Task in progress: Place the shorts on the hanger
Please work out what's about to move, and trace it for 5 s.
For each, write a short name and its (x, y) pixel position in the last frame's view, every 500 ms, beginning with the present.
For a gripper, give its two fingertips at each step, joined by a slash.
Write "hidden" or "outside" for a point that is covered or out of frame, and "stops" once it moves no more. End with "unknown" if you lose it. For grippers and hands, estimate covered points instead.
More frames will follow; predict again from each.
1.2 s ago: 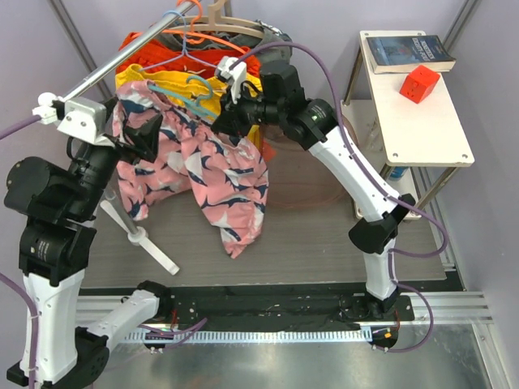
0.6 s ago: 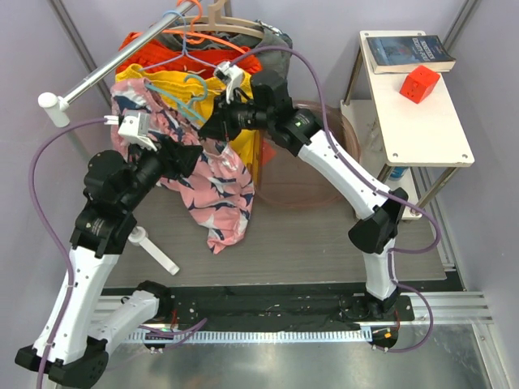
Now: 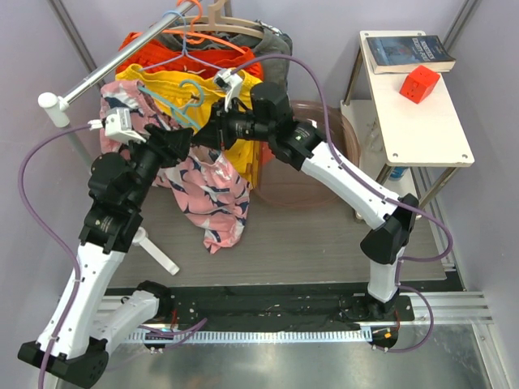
pink shark-print shorts: (181, 165) (179, 162) (177, 161) (175, 156) (177, 155) (175, 140) (181, 133) (187, 137) stops
teal plastic hanger: (176, 109) (176, 106) (173, 109) (174, 105) (170, 96) (166, 74) (161, 59) (158, 57) (159, 60) (160, 61) (163, 62)
robot's left gripper: (177, 130)/(190, 127) (191, 151)/(199, 152) (204, 155)/(212, 157) (211, 150)/(212, 150) (210, 136)/(210, 136) (208, 103)/(208, 103) (203, 78)/(203, 78) (203, 68)/(203, 68) (204, 80)/(208, 66) (191, 87)/(202, 68) (192, 96)/(213, 87)
robot's right gripper: (194, 138)/(195, 137) (190, 139)/(191, 138) (182, 142)/(184, 142) (184, 137)/(186, 136) (176, 127)/(200, 116) (235, 77)/(267, 68) (250, 84)/(284, 73) (257, 82)/(293, 71) (257, 87)/(292, 75) (258, 88)/(293, 75) (258, 101)/(291, 86)

